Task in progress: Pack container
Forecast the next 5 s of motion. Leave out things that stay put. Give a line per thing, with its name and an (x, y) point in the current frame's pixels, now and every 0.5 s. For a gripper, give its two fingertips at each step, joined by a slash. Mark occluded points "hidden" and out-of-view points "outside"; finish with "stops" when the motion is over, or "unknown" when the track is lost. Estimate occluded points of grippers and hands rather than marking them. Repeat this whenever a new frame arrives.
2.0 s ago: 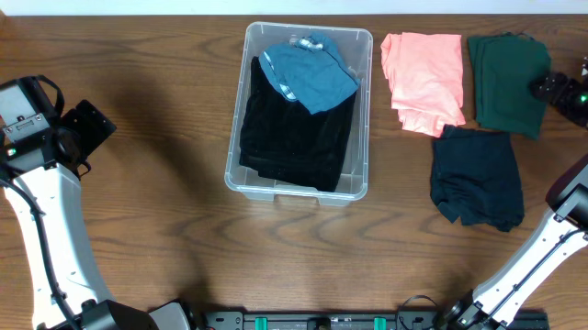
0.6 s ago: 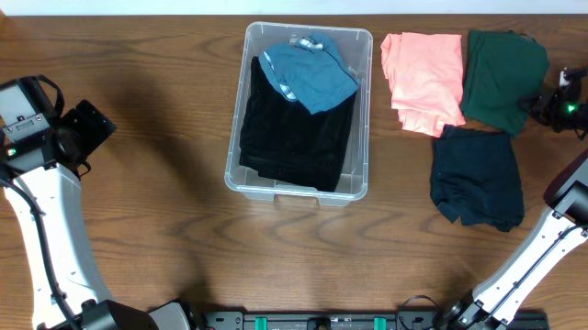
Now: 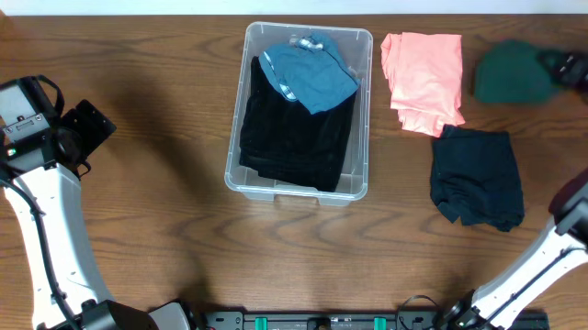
dark green garment: (516, 73) (484, 16) (372, 29) (281, 80) (252, 115) (262, 121) (272, 122) (292, 113) (293, 105) (271, 112) (265, 127)
robot's right gripper: (545, 50)/(545, 50) outside outside (279, 44)/(279, 44) (261, 84)/(261, 84) (267, 86)/(267, 86) (257, 106)/(257, 106) (337, 85)/(337, 85) (301, 64)/(301, 64) (275, 85)/(275, 85) (273, 100)/(273, 100)

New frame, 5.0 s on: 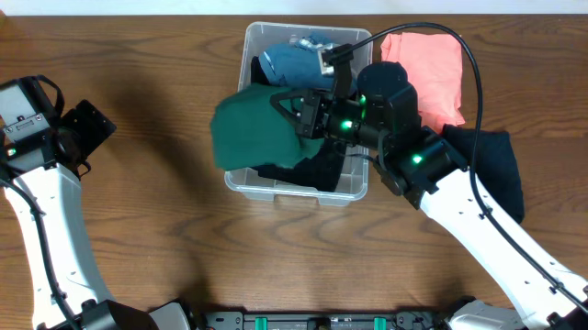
dark green garment: (265, 127) (292, 130) (303, 131) (308, 131) (312, 132) (311, 134) (311, 134) (311, 134) (308, 134) (304, 134) (302, 136)
robot's right gripper: (273, 100)/(273, 100) (280, 110)/(280, 110) (313, 110)/(313, 110) (318, 98)/(324, 99) (342, 85)/(366, 90) (347, 83)/(353, 83) (308, 115)/(333, 100) (319, 119)/(351, 90) (309, 131)/(329, 112) (312, 116)/(315, 115) (300, 108)/(301, 108)

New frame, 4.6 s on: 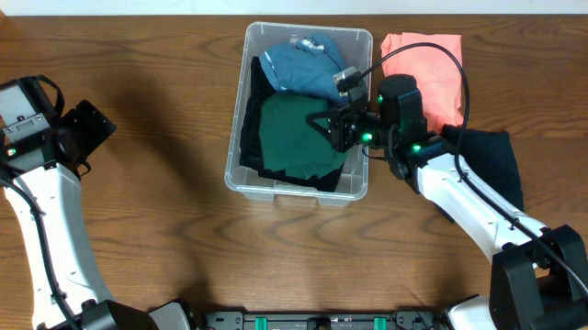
dark green garment: (302, 135) (302, 137) (297, 133) (291, 131) (296, 137) (307, 139) (316, 140) stops
clear plastic bin: (301, 112) (301, 112) (301, 112) (301, 112) (306, 113) (315, 114) (322, 115) stops
robot's right gripper: (308, 118)/(310, 116) (303, 109)/(304, 109) (314, 111)/(316, 111) (301, 115)/(303, 116) (307, 118)/(318, 119) (329, 92)/(348, 91) (333, 116)/(333, 116) (326, 118)/(326, 118) (322, 125)/(323, 125) (378, 61)/(409, 54) (477, 72)/(502, 89)

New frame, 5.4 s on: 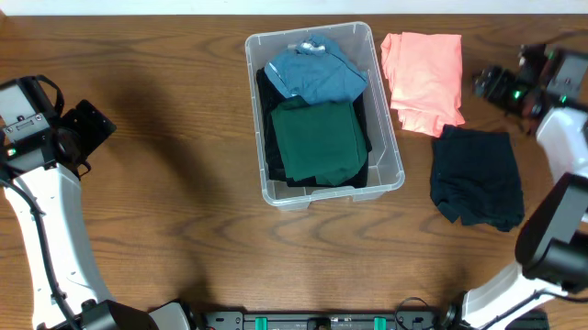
pink garment: (424, 81) (424, 81) (424, 81) (424, 81) (414, 83) (425, 73) (429, 40) (394, 63) (378, 96) (349, 80) (331, 136)
robot's right gripper: (472, 73)/(500, 88) (477, 41)/(504, 55) (456, 69)/(474, 85) (433, 68)/(448, 82) (434, 79)/(434, 79) (452, 29)/(452, 29) outside (396, 12)/(396, 12) (400, 75)/(400, 75) (361, 65)/(361, 65) (340, 99)/(340, 99)

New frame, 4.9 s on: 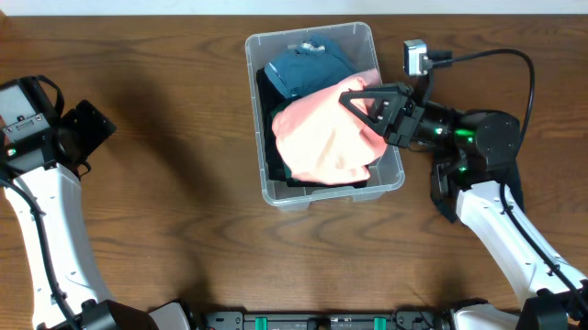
pink garment: (329, 133) (336, 139) (341, 112) (337, 89) (323, 85) (307, 87) (291, 88) (295, 96) (304, 105) (309, 103) (311, 103)
robot's right gripper: (341, 97)/(341, 97) (341, 106)/(341, 106) (350, 63)/(350, 63) (338, 53)/(338, 53) (316, 48)/(316, 48) (315, 61)/(315, 61) (283, 49)/(283, 49) (288, 74)/(288, 74) (330, 83)/(330, 83) (342, 83)/(345, 83) (363, 47)/(386, 44)

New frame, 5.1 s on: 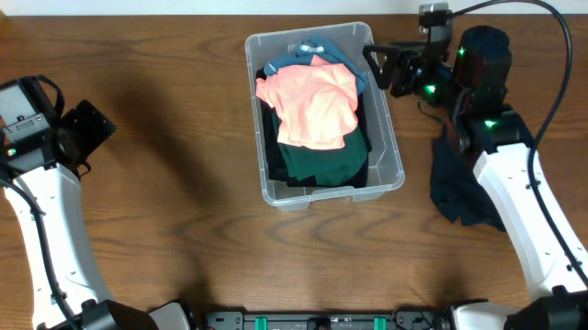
dark navy garment: (476, 177) (476, 177) (476, 177) (476, 177) (476, 177) (461, 176) (488, 133) (435, 109) (363, 104) (318, 97) (302, 110)
robot's right gripper: (367, 53)/(387, 50) (489, 81)/(516, 99) (514, 139)/(551, 159) (503, 174)/(538, 189) (493, 174)/(512, 186) (486, 180)/(486, 181) (507, 113)/(507, 113) (460, 87)/(460, 87) (366, 69)/(366, 69) (327, 62)/(327, 62) (323, 67)/(323, 67)

